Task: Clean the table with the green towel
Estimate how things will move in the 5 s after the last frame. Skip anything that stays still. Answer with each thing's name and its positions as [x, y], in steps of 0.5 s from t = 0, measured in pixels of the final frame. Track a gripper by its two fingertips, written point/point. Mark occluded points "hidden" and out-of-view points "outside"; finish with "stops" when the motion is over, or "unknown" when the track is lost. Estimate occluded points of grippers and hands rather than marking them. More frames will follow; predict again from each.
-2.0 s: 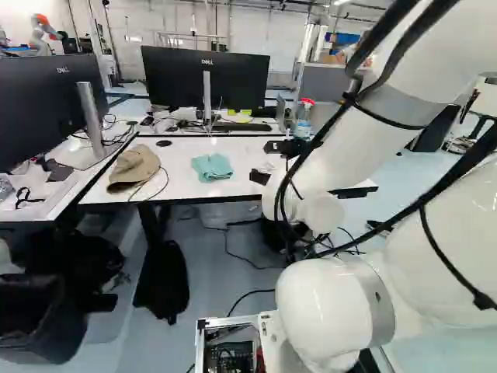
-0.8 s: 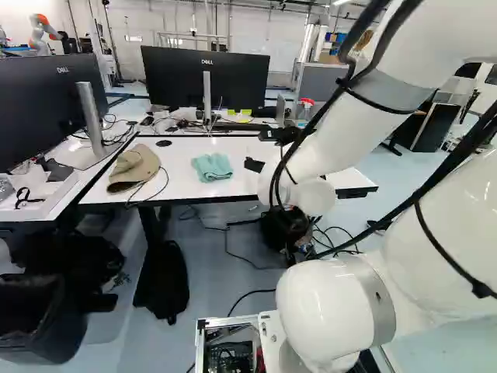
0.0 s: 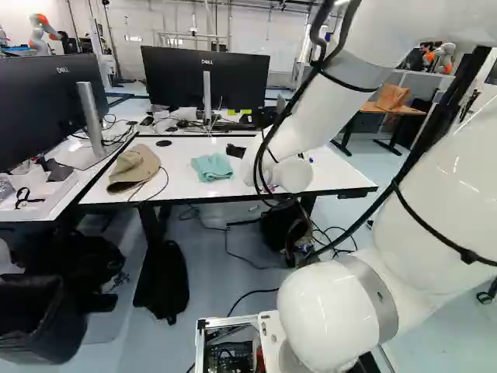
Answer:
green towel: [212, 167] [212, 167] [212, 167] [212, 167] [212, 167] [212, 167] [214, 164] [220, 159] [230, 153] [243, 152] [255, 152]
robot's right gripper: [231, 146]/[263, 144] [219, 143]/[250, 141] [208, 148]/[238, 145] [200, 160]/[230, 155] [200, 172]/[229, 167] [203, 172]/[225, 168] [211, 170]/[216, 170] [218, 162]/[223, 162] [230, 155]/[235, 154] [242, 153]/[247, 153] [254, 153]/[258, 153]

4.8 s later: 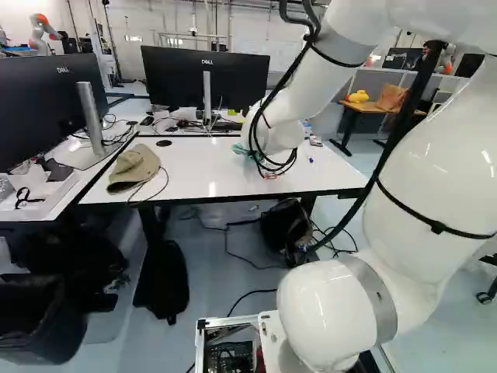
green towel: [250, 152] [262, 152] [270, 153] [276, 155] [276, 159] [275, 163] [275, 165] [275, 167] [275, 169] [279, 166] [282, 162]
robot's right gripper: [249, 153]/[254, 153] [261, 153]/[265, 154] [272, 154]/[277, 154] [275, 154]/[280, 155] [274, 160]/[279, 161] [274, 166]/[279, 167] [274, 169]/[279, 170] [274, 172]/[278, 173] [273, 173]/[278, 173] [280, 171]/[285, 171] [285, 166]/[290, 167]

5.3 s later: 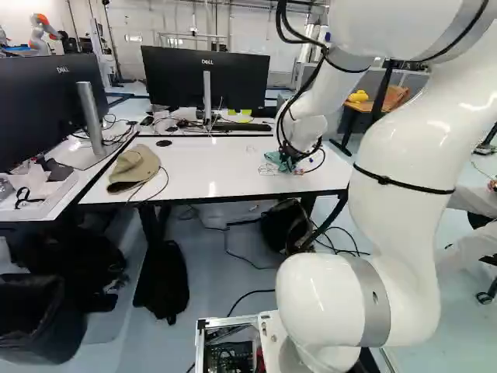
green towel: [283, 160] [276, 158] [269, 157] [263, 160] [259, 165] [260, 170] [268, 170] [278, 168] [280, 162] [278, 157] [274, 156]
robot's right gripper: [283, 163]/[288, 164] [276, 159]/[281, 160] [267, 159]/[271, 160] [261, 164]/[266, 164] [257, 169]/[262, 169] [261, 175]/[266, 175] [272, 175]/[277, 175] [282, 172]/[287, 173] [284, 166]/[288, 167] [281, 161]/[285, 161] [272, 159]/[277, 159]

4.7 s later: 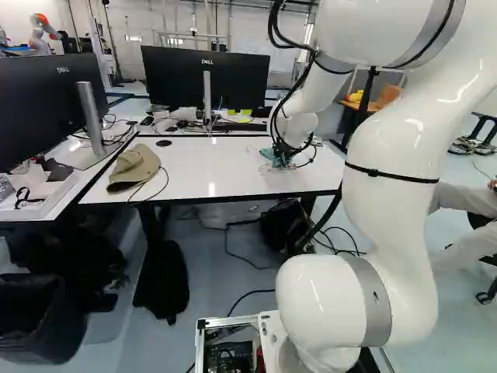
green towel: [276, 155] [271, 157] [265, 161] [263, 165] [261, 164] [252, 161] [239, 163] [232, 165] [234, 161] [243, 158] [254, 156]
robot's right gripper: [277, 159]/[282, 160] [269, 160]/[273, 160] [264, 165]/[269, 165] [262, 171]/[267, 171] [261, 168]/[266, 168] [251, 162]/[256, 162] [240, 164]/[244, 163] [232, 167]/[237, 166] [234, 165]/[239, 164] [245, 156]/[250, 156] [257, 156]/[262, 156]

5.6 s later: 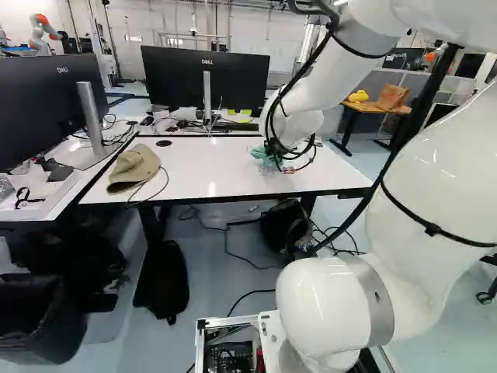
green towel: [268, 155] [268, 162] [268, 165] [268, 166] [269, 165] [270, 161] [266, 161] [262, 160] [260, 162] [262, 166] [270, 167]
robot's right gripper: [268, 156]/[273, 156] [267, 163]/[272, 163] [267, 168]/[271, 168] [267, 172]/[271, 172] [268, 171]/[273, 171] [273, 166]/[277, 166] [269, 161]/[273, 161] [261, 163]/[265, 163] [257, 168]/[262, 168] [262, 173]/[267, 173] [273, 174]/[278, 175]

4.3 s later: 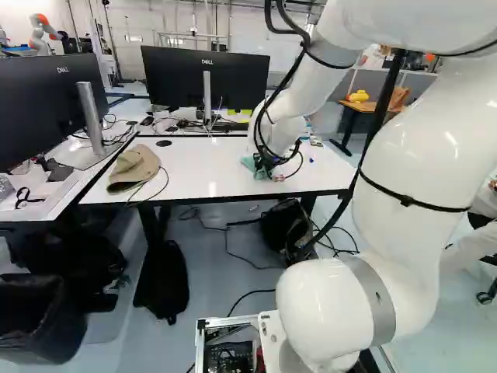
green towel: [259, 166] [266, 167] [276, 166] [280, 163] [276, 159] [270, 156] [263, 159] [262, 163] [267, 166] [271, 166] [268, 162]
robot's right gripper: [258, 172]/[263, 172] [269, 174]/[274, 174] [280, 174]/[285, 174] [283, 169]/[288, 169] [277, 163]/[282, 164] [268, 161]/[273, 161] [261, 164]/[266, 164] [260, 169]/[265, 170] [269, 173]/[274, 174] [275, 173]/[280, 173] [271, 165]/[276, 165]

